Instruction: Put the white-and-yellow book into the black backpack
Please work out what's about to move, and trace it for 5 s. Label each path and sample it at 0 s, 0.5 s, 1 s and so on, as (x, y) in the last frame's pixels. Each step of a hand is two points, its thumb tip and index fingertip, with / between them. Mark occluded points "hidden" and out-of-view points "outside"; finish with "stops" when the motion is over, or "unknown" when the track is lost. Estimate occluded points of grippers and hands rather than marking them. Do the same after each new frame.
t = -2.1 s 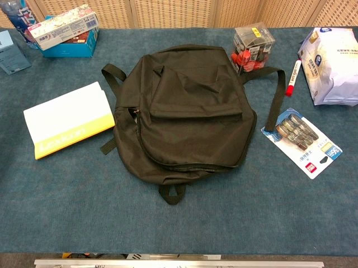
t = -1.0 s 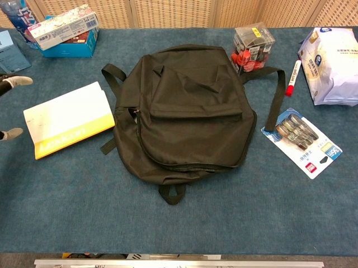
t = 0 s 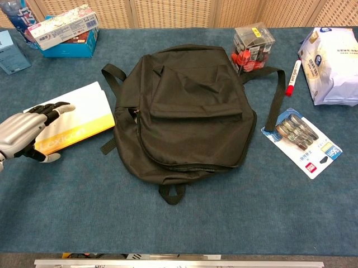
white-and-yellow book: (69, 119) (68, 113) (65, 109) (65, 109) (67, 109) (68, 109) (70, 108) (71, 99) (73, 89) (70, 84) (62, 79)
left hand: (60, 156)/(75, 108) (48, 144)/(56, 96) (42, 136)/(49, 96) (49, 138)/(56, 102) (53, 138)/(62, 103) (53, 136)/(64, 102) (54, 134)/(64, 103) (53, 118)/(60, 102) (54, 102)/(57, 94) (50, 95)/(50, 90) (38, 88)/(39, 83)

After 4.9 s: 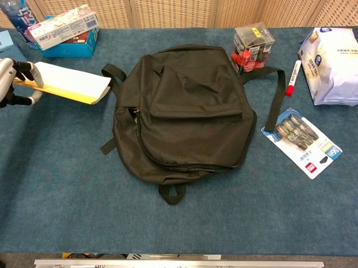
white-and-yellow book: (64, 83) (53, 66) (55, 69) (53, 75) (49, 78) (48, 78) (46, 77) (42, 67) (46, 71) (53, 75) (67, 77)
black backpack: (182, 116) (182, 116) (182, 116) (182, 116) (182, 116) (182, 116) (182, 116) (181, 116) (180, 114) (176, 106) (165, 94)
left hand: (41, 91)/(42, 87) (26, 75)/(26, 71) (22, 79)/(21, 74) (15, 84)/(14, 80) (11, 88)/(10, 83) (9, 89)/(8, 84) (7, 88)/(5, 83) (2, 78)/(0, 72) (2, 80)/(0, 73) (6, 80)/(3, 75) (16, 80)/(14, 73)
right hand: outside outside (303, 116)/(279, 44) (245, 140)/(206, 80) (218, 169)/(177, 117) (200, 175)/(159, 126) (189, 151)/(161, 114) (173, 95)/(171, 79) (173, 61)/(172, 48) (166, 28)/(169, 15) (151, 4)/(155, 0)

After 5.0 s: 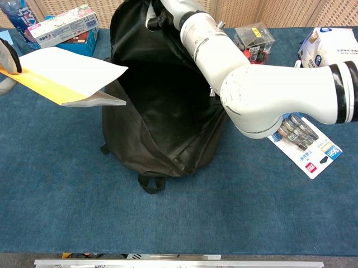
white-and-yellow book: (67, 77) (93, 90) (115, 95) (128, 95) (142, 94) (147, 88) (153, 87) (149, 90) (137, 85) (139, 85) (147, 86)
black backpack: (165, 94) (159, 92) (157, 91) (157, 91) (157, 91) (157, 91) (156, 90) (155, 89) (151, 87) (148, 87) (147, 87)
left hand: (16, 80)/(14, 73) (46, 90)/(45, 84) (70, 94)/(70, 88) (83, 91)/(83, 85) (97, 89)/(96, 83) (103, 84)/(101, 77) (115, 88)/(114, 81) (116, 91)/(116, 86) (109, 86)/(108, 82) (112, 88)/(111, 84) (123, 89)/(123, 85)
right hand: (151, 4)/(155, 0) (143, 1)/(147, 0) (139, 1)/(143, 0) (139, 0)/(143, 0) (138, 0)/(142, 0) (138, 0)/(142, 0) (136, 0)/(140, 0) (138, 0)/(142, 0) (138, 0)/(142, 0) (134, 1)/(138, 0) (133, 2)/(136, 0)

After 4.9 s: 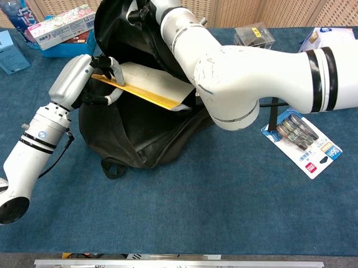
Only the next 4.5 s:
white-and-yellow book: (147, 87) (151, 86) (150, 88) (150, 98) (146, 103) (138, 106) (132, 107) hidden hidden hidden
black backpack: (147, 87) (149, 87) (149, 87) (149, 87) (147, 87) (139, 91) (134, 97) (136, 103) stops
left hand: (122, 89)/(121, 85) (127, 89)/(127, 85) (128, 96)/(131, 87) (128, 105)/(130, 60) (109, 111)/(110, 54) (93, 113)/(91, 53) (81, 116)/(78, 54) (65, 114)/(60, 51) (35, 106)/(27, 45) (4, 99)/(0, 42)
right hand: (133, 2)/(136, 0) (134, 0)/(138, 0) (134, 0)/(138, 0) (134, 0)/(138, 0) (134, 5)/(138, 0) (123, 22)/(129, 1) (111, 42)/(117, 8) (129, 36)/(130, 0) (202, 24)/(193, 3) (281, 28)/(267, 16)

